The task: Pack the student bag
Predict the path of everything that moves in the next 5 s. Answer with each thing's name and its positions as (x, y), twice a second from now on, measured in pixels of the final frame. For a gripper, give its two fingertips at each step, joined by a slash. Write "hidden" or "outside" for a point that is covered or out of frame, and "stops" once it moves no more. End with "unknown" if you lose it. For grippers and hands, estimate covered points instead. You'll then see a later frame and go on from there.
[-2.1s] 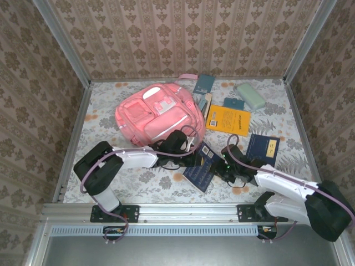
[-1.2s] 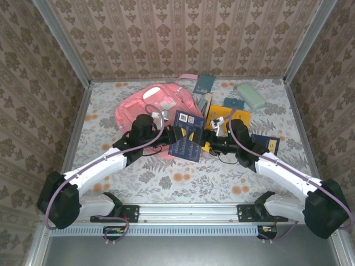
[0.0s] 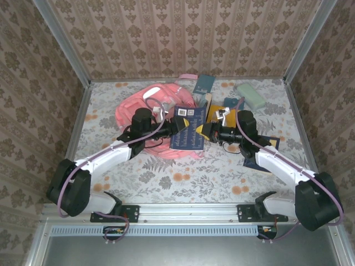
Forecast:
navy book with white text and barcodes: (188, 129) (203, 131) (212, 133) (211, 134) (205, 134) (205, 134) (206, 135) (202, 134) (189, 128) (176, 120) hidden
robot's left gripper: (184, 127)/(188, 123) (170, 122)/(178, 122) (177, 131)/(185, 137) (179, 132)/(179, 132) (171, 109)/(176, 113) (169, 128)/(177, 134) (171, 136)/(173, 137) (168, 122)/(168, 122) (167, 114)/(167, 114) (166, 112)/(166, 112) (158, 113)/(158, 113)
robot's right gripper: (197, 130)/(197, 131) (217, 131)/(217, 132) (220, 135)/(220, 135) (220, 135)/(220, 135) (212, 136)/(212, 137) (213, 135)/(213, 136) (213, 136)/(214, 137) (212, 137)/(213, 138) (194, 128)/(194, 129) (171, 116)/(172, 117) (164, 114)/(170, 122)

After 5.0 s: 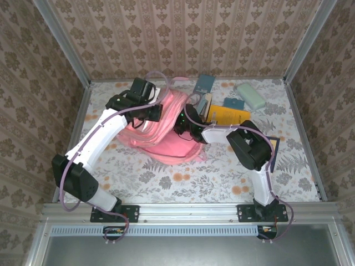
pink backpack: (160, 125) (151, 124) (147, 124) (144, 125) stops
navy book with yellow label: (261, 153) (261, 153) (257, 150) (252, 146) (248, 143) (248, 145) (239, 148) (221, 154) (214, 156) stops
robot's left gripper: (158, 113)/(158, 113) (146, 118)/(146, 118) (149, 123)/(150, 123) (149, 125)/(151, 126) (148, 126)/(157, 126) (155, 127)/(164, 128) (156, 127)/(168, 129) (156, 127)/(169, 128) (179, 135)/(189, 136) (199, 144)/(207, 145) (200, 148)/(207, 150)
robot's right gripper: (164, 114)/(170, 122) (188, 120)/(196, 128) (248, 133)/(259, 146) (262, 148)/(271, 161) (236, 145)/(247, 154) (243, 139)/(253, 145) (234, 137)/(244, 143) (210, 145)/(220, 148) (209, 148)/(219, 151) (219, 165)/(227, 171) (219, 162)/(223, 166)

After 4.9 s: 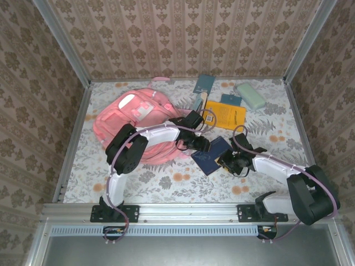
navy book with yellow label: (214, 156) (213, 155) (214, 154) (213, 139) (212, 134) (211, 131) (210, 131) (209, 134) (199, 134) (183, 134) (164, 123)
robot's left gripper: (199, 149)/(207, 150) (201, 148)/(208, 149) (213, 150)/(216, 150) (210, 139)/(211, 138) (208, 125)/(209, 124) (200, 125)/(205, 123) (170, 129)/(178, 131) (162, 136)/(165, 138) (161, 130)/(161, 130) (150, 115)/(150, 115) (148, 113)/(148, 113)
robot's right gripper: (219, 163)/(223, 167) (218, 162)/(223, 165) (219, 162)/(223, 165) (217, 142)/(226, 151) (211, 125)/(214, 134) (212, 126)/(212, 127) (214, 132)/(215, 133) (213, 134)/(213, 135) (206, 136)/(207, 137) (186, 134)/(187, 135) (164, 123)/(164, 124)

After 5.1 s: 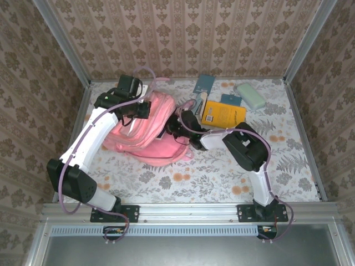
yellow book: (224, 116) (224, 116) (224, 116) (224, 116) (224, 116) (224, 116) (224, 116) (223, 116) (213, 127) (206, 136) (205, 140)
robot's left gripper: (147, 111)/(147, 111) (148, 111)/(148, 111) (148, 111)/(148, 111) (149, 112)/(149, 112) (147, 112)/(148, 112) (149, 117)/(149, 117) (147, 123)/(158, 122) (143, 127)/(161, 126) (145, 126)/(163, 124) (166, 132)/(179, 129) (190, 142)/(200, 140)
robot's right gripper: (160, 121)/(161, 123) (150, 112)/(151, 114) (150, 115)/(156, 123) (152, 118)/(152, 118) (148, 117)/(153, 122) (168, 120)/(175, 125) (214, 111)/(221, 117) (228, 112)/(237, 118) (213, 130)/(222, 136) (198, 143)/(208, 148) (214, 137)/(222, 140)

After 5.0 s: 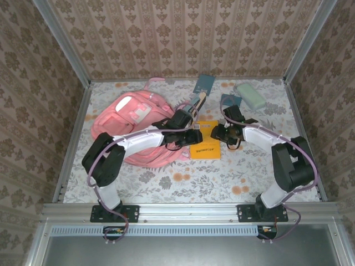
yellow book: (205, 140) (205, 140) (205, 139) (206, 138) (209, 137) (211, 136) (209, 135) (207, 129) (207, 119) (207, 112) (205, 114)
robot's left gripper: (190, 142)/(200, 140) (190, 142)/(199, 140) (187, 142)/(196, 141) (191, 143)/(199, 141) (194, 141)/(201, 138) (197, 139)/(203, 136) (202, 137)/(208, 134) (201, 133)/(202, 132) (197, 118)/(198, 117) (199, 116)/(200, 115) (195, 121)/(197, 119)
robot's right gripper: (214, 136)/(222, 139) (214, 141)/(222, 144) (213, 141)/(220, 143) (214, 140)/(219, 142) (217, 138)/(222, 140) (219, 139)/(224, 140) (216, 139)/(221, 140) (215, 134)/(224, 138) (216, 117)/(224, 126) (211, 112)/(214, 120) (213, 117)/(213, 118)

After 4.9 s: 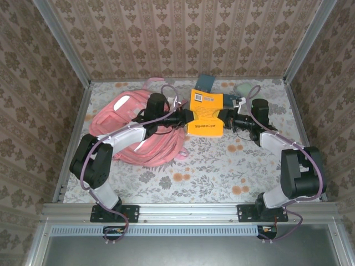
pink backpack: (139, 127) (139, 127) (139, 127) (138, 127) (139, 126) (146, 127) (149, 126) (149, 126) (149, 126) (148, 129) (147, 130)
yellow book: (205, 113) (207, 121) (206, 125) (204, 127) (196, 130) (177, 124) hidden hidden hidden hidden hidden
robot's left gripper: (196, 119)/(197, 118) (166, 124)/(174, 123) (159, 136)/(167, 139) (155, 137)/(160, 140) (155, 126)/(155, 126) (153, 114)/(153, 114) (155, 110)/(155, 110) (153, 108)/(153, 108) (149, 109)/(149, 109) (147, 117)/(147, 117) (148, 120)/(148, 120)
robot's right gripper: (213, 116)/(213, 117) (214, 121)/(215, 123) (213, 125)/(214, 126) (212, 126)/(213, 128) (206, 128)/(207, 130) (182, 126)/(183, 128) (163, 113)/(164, 115) (150, 110)/(155, 117) (159, 109)/(166, 116) (182, 112)/(189, 117) (214, 101)/(214, 101)

